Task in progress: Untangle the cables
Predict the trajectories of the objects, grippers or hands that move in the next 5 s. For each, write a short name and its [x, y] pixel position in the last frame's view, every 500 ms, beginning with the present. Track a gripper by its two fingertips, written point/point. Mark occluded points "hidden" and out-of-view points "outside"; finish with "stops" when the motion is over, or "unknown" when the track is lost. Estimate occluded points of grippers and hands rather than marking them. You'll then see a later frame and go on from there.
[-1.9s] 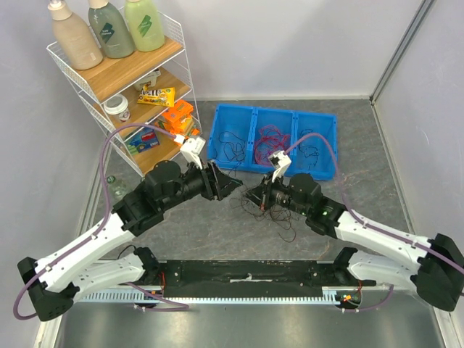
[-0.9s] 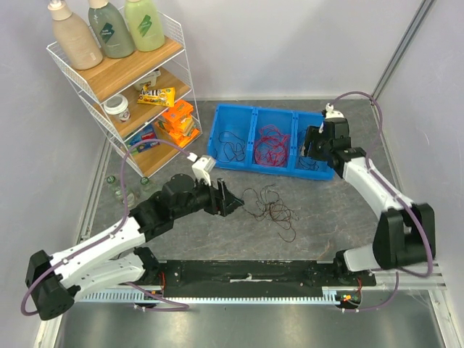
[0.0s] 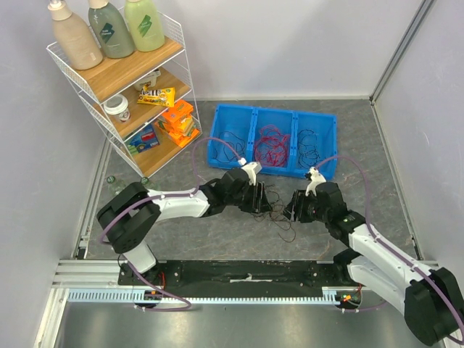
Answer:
thin black cable: [265, 205] [265, 205] [266, 201] [215, 192] [207, 191] [200, 184] [186, 190] [154, 197] [151, 194] [161, 183] [201, 193]
thin brown cable: [279, 216] [279, 216] [278, 215] [274, 212] [281, 206] [295, 187] [296, 191] [300, 191] [299, 198] [287, 211] [266, 229]
robot's left gripper: [262, 207]/[271, 209] [270, 203]/[270, 203] [259, 197]/[259, 197] [166, 164]/[166, 164] [157, 169]/[157, 169] [110, 172]/[110, 172] [93, 178]/[93, 178] [59, 191]/[59, 191] [49, 196]/[49, 196] [116, 185]/[116, 185] [177, 180]/[177, 180]
robot's right gripper: [281, 212]/[291, 212] [281, 205]/[287, 206] [281, 202]/[281, 202] [293, 206]/[293, 206] [305, 203]/[305, 203] [335, 189]/[335, 189] [342, 194]/[342, 194] [351, 191]/[351, 191] [366, 190]/[366, 190] [310, 183]/[310, 183] [260, 215]/[275, 209]

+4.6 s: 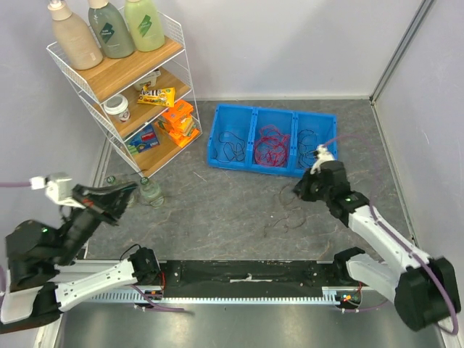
thin black cable: [163, 181] [204, 197] [223, 217] [223, 223] [221, 226] [218, 225] [215, 221] [211, 216] [208, 215] [233, 180] [311, 111]
thin brown cable: [286, 212] [266, 229] stops
robot's left gripper: [136, 182]/[136, 182] [189, 180]/[189, 180] [223, 196]/[223, 196] [219, 216]/[219, 216] [219, 214]/[219, 214] [216, 212]/[216, 212] [212, 208]/[212, 208] [208, 198]/[208, 198] [208, 198]/[208, 198] [198, 196]/[209, 197] [201, 197]/[215, 200]
robot's right gripper: [293, 190]/[293, 190] [258, 210]/[274, 203] [254, 220]/[270, 211] [242, 225]/[256, 213] [227, 221]/[240, 208] [218, 208]/[220, 206] [224, 212]/[235, 200] [220, 219]/[230, 201] [207, 217]/[213, 205] [230, 185]/[230, 185] [308, 110]/[308, 110]

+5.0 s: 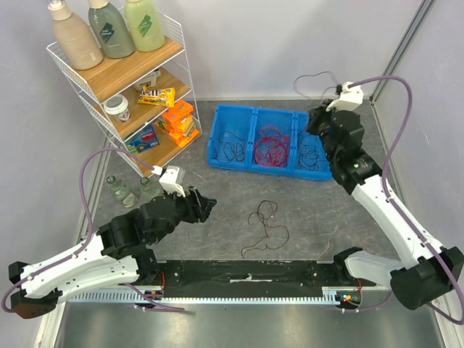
thin black cable: [313, 109] [318, 129] [315, 122] [308, 111] [315, 112] [319, 134] [315, 138] [315, 117] [324, 107] [330, 99] [336, 87]
robot's left gripper: [201, 197]/[215, 200] [206, 200]/[220, 203] [210, 202]/[224, 206] [213, 203]/[227, 206] [218, 203]/[232, 207] [222, 206]/[235, 210] [227, 210]/[240, 214] stops
robot's right gripper: [309, 110]/[309, 110] [316, 131]/[316, 131] [309, 124]/[309, 124] [298, 115]/[298, 115] [314, 110]/[314, 110] [322, 135]/[322, 135] [317, 147]/[317, 147] [311, 122]/[311, 122] [306, 115]/[306, 115] [326, 97]/[326, 97] [340, 84]/[340, 84]

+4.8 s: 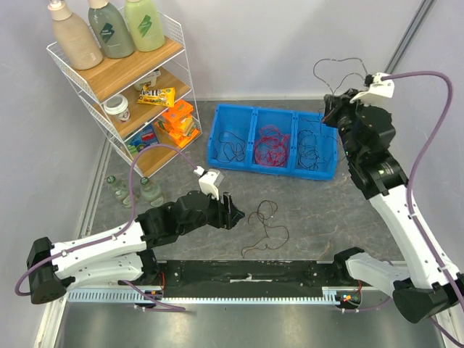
thin black cable: [331, 96] [343, 74] [360, 56] [321, 99] [329, 110] [325, 126] [315, 144] [311, 150] stops
thin brown cable: [266, 229] [266, 229] [266, 229] [266, 229] [266, 229] [266, 229] [266, 229] [266, 229] [266, 229] [266, 228] [259, 222]
robot's left gripper: [230, 209]/[243, 213] [230, 209]/[243, 213] [230, 209]/[243, 213] [229, 208]/[242, 212] [227, 208]/[240, 212] [228, 209]/[240, 213] [228, 210]/[241, 214] [230, 213]/[243, 217] [251, 231]/[267, 237] [267, 243]/[267, 243] [257, 224]/[257, 224]
robot's right gripper: [329, 95]/[329, 95] [337, 83]/[337, 83] [356, 59]/[356, 59] [322, 94]/[322, 94] [334, 106]/[334, 106] [325, 119]/[325, 119] [315, 157]/[315, 157] [313, 152]/[318, 152] [288, 173]/[305, 170] [285, 201]/[301, 199] [268, 218]/[281, 218]

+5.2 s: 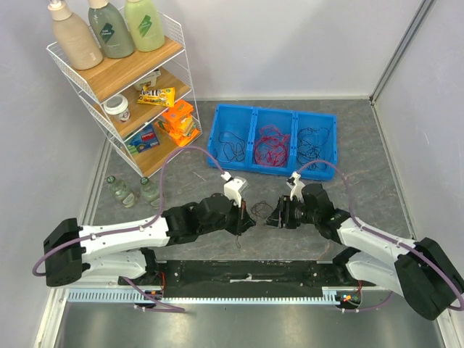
thin brown cable: [254, 218] [252, 218] [265, 206] [254, 215] [255, 209] [252, 197] [246, 199] [245, 199] [243, 200] [237, 201] [230, 203]
robot's left gripper: [254, 222]/[254, 222] [242, 215]/[243, 216] [233, 215]/[249, 220] [239, 216]/[253, 219] [232, 216]/[246, 218] [219, 199]/[219, 199] [180, 191]/[180, 191] [163, 190]/[163, 190] [143, 190]/[143, 190] [124, 190]/[124, 190] [101, 193]/[101, 193]
robot's right gripper: [264, 223]/[270, 223] [267, 213]/[267, 213] [262, 199]/[262, 199] [255, 199]/[255, 199] [257, 198]/[257, 198] [298, 176]/[298, 176] [332, 185]/[332, 185] [331, 188]/[331, 188] [338, 190]/[338, 190] [345, 191]/[345, 191] [348, 191]/[348, 191]

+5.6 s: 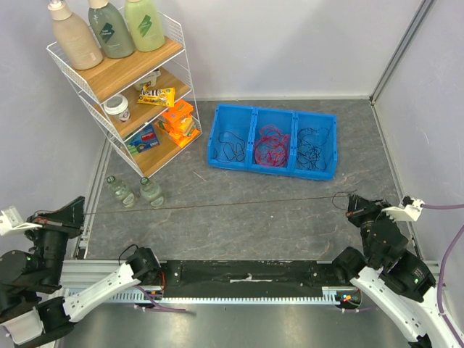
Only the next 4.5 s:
thin brown cable: [221, 204] [220, 205] [240, 206] [246, 217] [235, 223] [232, 225] [227, 215] [218, 210] [216, 178] [227, 135]
robot's left gripper: [81, 196]/[81, 196] [76, 198]/[76, 198] [201, 188]/[201, 188] [245, 218]/[245, 218] [240, 213]/[253, 221] [233, 222]/[249, 231] [239, 229]/[247, 234] [238, 211]/[238, 211] [229, 156]/[229, 156] [234, 106]/[234, 106]
robot's right gripper: [352, 192]/[352, 192] [355, 193]/[355, 193] [285, 191]/[285, 191] [256, 213]/[256, 213] [259, 212]/[259, 212] [254, 216]/[254, 216] [252, 218]/[252, 218] [265, 207]/[279, 204] [280, 202]/[296, 201] [285, 202]/[300, 202]

